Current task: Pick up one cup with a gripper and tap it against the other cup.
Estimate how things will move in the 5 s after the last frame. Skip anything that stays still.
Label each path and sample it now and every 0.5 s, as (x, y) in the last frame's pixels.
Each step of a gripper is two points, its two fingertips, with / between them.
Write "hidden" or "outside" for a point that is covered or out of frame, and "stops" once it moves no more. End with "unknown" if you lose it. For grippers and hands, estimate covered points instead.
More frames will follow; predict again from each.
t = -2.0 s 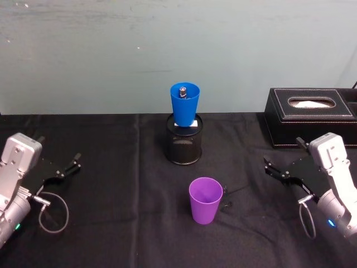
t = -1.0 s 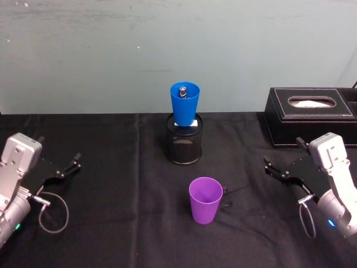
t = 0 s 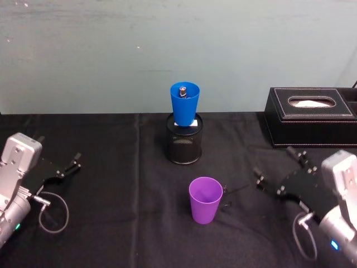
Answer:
purple cup: (205, 200) (205, 200) (205, 200) (203, 198) (201, 199) (201, 199) (201, 199) (202, 195) (205, 174) (209, 155) (208, 148)
robot's right gripper: (255, 173)/(286, 153) (227, 209)/(253, 184) (214, 213)/(238, 187) (201, 205)/(224, 180) (190, 205)/(212, 181) (185, 204)/(208, 179) (185, 204)/(208, 180) (187, 200)/(205, 182) (190, 182)/(207, 164) (193, 154)/(211, 137) (192, 148)/(210, 130)

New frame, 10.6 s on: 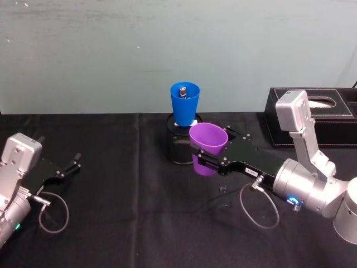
purple cup: (208, 148) (206, 148) (203, 147) (194, 137) (193, 130) (193, 123) (193, 117) (193, 111) (193, 106) stops
robot's right gripper: (192, 148)/(210, 130) (192, 148)/(210, 130) (185, 149)/(202, 131) (179, 135)/(198, 120) (178, 127)/(198, 114) (178, 120)/(198, 108) (178, 113)/(199, 101) (178, 108)/(198, 97) (178, 102)/(199, 91) stops

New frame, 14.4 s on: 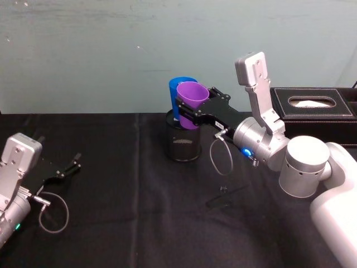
purple cup: (192, 104) (188, 113) (190, 143) (199, 173) (202, 186) (206, 189) (206, 191) stops
robot's right gripper: (178, 101)/(198, 90) (174, 111)/(194, 98) (174, 141)/(194, 126) (183, 175)/(204, 159) (187, 186)/(208, 170) (191, 187)/(212, 173) (191, 190)/(212, 176) (189, 192)/(215, 174) (185, 188)/(214, 168) (187, 167)/(218, 146) (223, 147)/(258, 135)

